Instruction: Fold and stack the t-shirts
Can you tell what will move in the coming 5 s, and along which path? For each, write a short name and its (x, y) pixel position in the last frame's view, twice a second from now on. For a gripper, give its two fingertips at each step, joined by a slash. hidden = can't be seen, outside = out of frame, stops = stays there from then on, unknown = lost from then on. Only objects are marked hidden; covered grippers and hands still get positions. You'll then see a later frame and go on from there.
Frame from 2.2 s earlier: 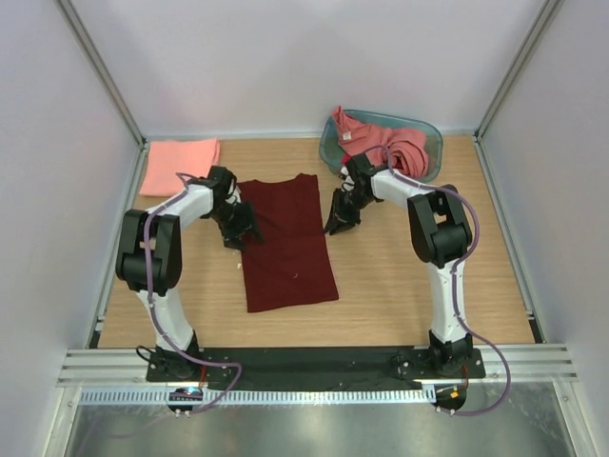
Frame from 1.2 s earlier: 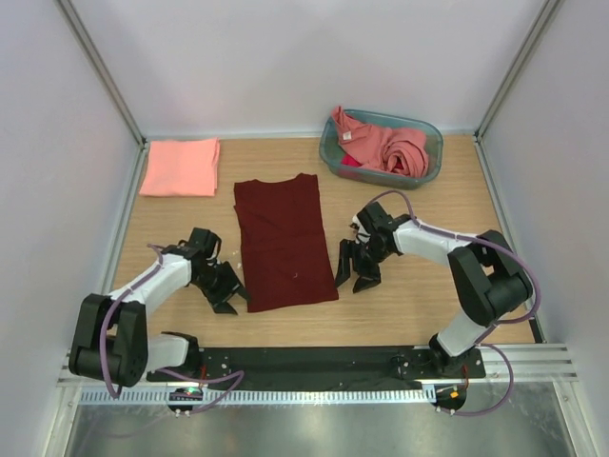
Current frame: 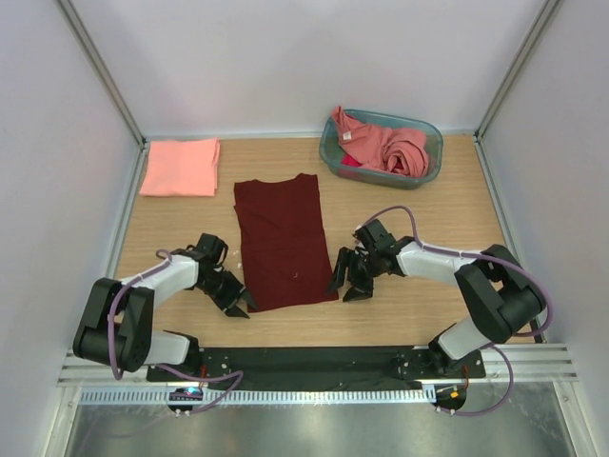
maroon t-shirt: (285, 244) (285, 244) (285, 244) (285, 244) (285, 244) (284, 243) (288, 247) (296, 257) (294, 254) (293, 252) (292, 249)
robot's left gripper: (248, 315)/(255, 307) (249, 315)/(254, 308) (249, 313)/(254, 308) (245, 311)/(255, 301) (248, 309)/(252, 305) (250, 305)/(250, 305) (249, 300)/(249, 300) (249, 311)/(249, 311) (244, 307)/(244, 307) (247, 263)/(247, 263) (247, 236)/(247, 236)
robot's right gripper: (327, 292)/(344, 299) (327, 290)/(341, 298) (328, 292)/(342, 300) (327, 292)/(340, 301) (326, 293)/(338, 301) (330, 295)/(330, 296) (336, 299)/(336, 299) (346, 315)/(346, 315) (346, 308)/(346, 308) (343, 269)/(343, 269) (336, 244)/(336, 244)

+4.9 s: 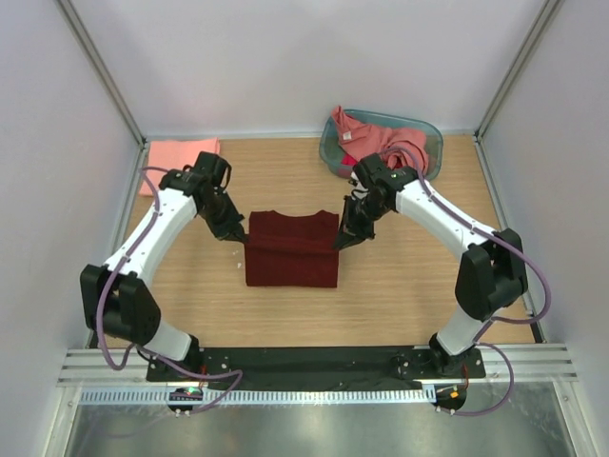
maroon t-shirt: (292, 249) (292, 245) (291, 234) (290, 224) (291, 215) (290, 208) (291, 210) (296, 227) (296, 245) (295, 259) (294, 264)
robot's left gripper: (245, 239)/(245, 239) (252, 221)/(252, 221) (255, 211)/(255, 211) (256, 199)/(256, 199) (254, 189)/(254, 189) (240, 182)/(255, 172) (261, 203)/(270, 198) (268, 241)/(276, 238) (256, 268)/(276, 262) (242, 237)/(257, 232) (253, 233)/(262, 229)
robot's right gripper: (336, 248)/(336, 248) (335, 234)/(335, 234) (332, 222)/(332, 222) (329, 210)/(329, 210) (327, 194)/(327, 194) (319, 178)/(339, 187) (304, 201)/(317, 204) (324, 235)/(335, 237) (338, 266)/(357, 268) (330, 232)/(345, 233) (326, 229)/(336, 230)

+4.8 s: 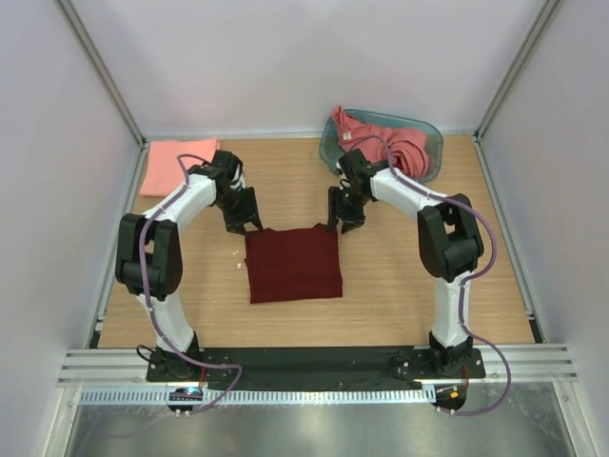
maroon t-shirt: (294, 264) (294, 264) (293, 263) (291, 260) (290, 250) (293, 244) (293, 244) (291, 244) (291, 244) (291, 244) (298, 244)
robot's left gripper: (249, 234)/(262, 229) (253, 234)/(263, 231) (249, 237)/(262, 232) (252, 229)/(252, 229) (248, 223)/(248, 223) (230, 214)/(241, 211) (257, 225)/(258, 225) (248, 233)/(249, 232) (225, 226)/(250, 216) (237, 240)/(259, 230) (260, 232)/(268, 228)
robot's right gripper: (328, 231)/(341, 232) (325, 228)/(333, 229) (323, 223)/(329, 224) (327, 222)/(327, 222) (322, 212)/(322, 212) (318, 199)/(333, 202) (315, 215)/(319, 216) (325, 240)/(325, 240) (326, 229)/(335, 230) (341, 251)/(350, 252) (346, 255)/(355, 256)

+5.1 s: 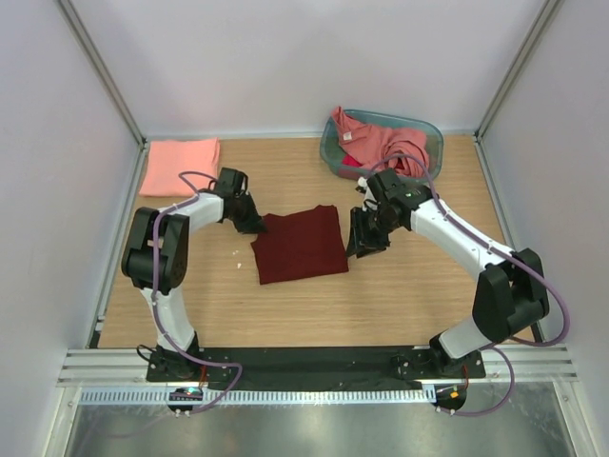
maroon t-shirt: (301, 245) (285, 234) (252, 207) (231, 181) (213, 169) (193, 158) (192, 159) (187, 159) (183, 162) (180, 162) (177, 165)
robot's left gripper: (264, 231)/(265, 230) (259, 213)/(260, 213) (234, 172)/(234, 172) (215, 144)/(215, 144) (202, 133)/(202, 133) (187, 120)/(187, 120) (184, 122)/(184, 122) (176, 121)/(177, 121) (175, 123)/(175, 124) (172, 124)/(172, 124) (162, 129)/(162, 129)
robot's right gripper: (347, 255)/(357, 256) (353, 264)/(362, 265) (356, 269)/(366, 270) (359, 274)/(369, 275) (356, 268)/(366, 269) (354, 267)/(364, 268) (354, 267)/(364, 268) (354, 267)/(363, 268) (351, 264)/(360, 265) (348, 259)/(357, 261) (346, 255)/(355, 256)

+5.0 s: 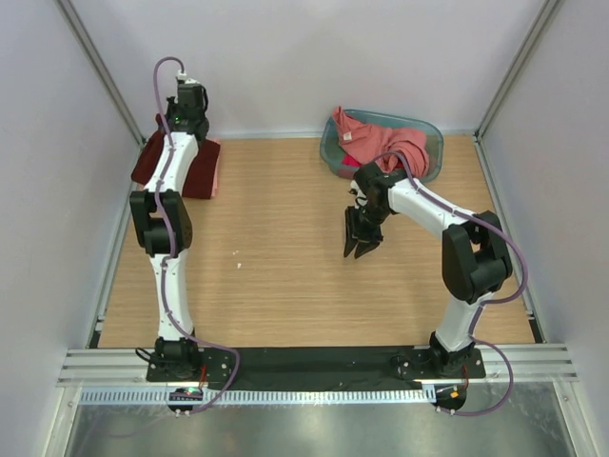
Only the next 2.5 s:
robot's left gripper: (162, 128)/(162, 128) (163, 139)/(163, 139) (146, 136)/(167, 139) (154, 126)/(181, 127) (236, 200)/(270, 199) (242, 286)/(268, 275)
robot's right gripper: (346, 255)/(355, 257) (347, 254)/(356, 255) (349, 254)/(358, 255) (347, 253)/(357, 254) (359, 268)/(369, 271) (364, 287)/(386, 301)

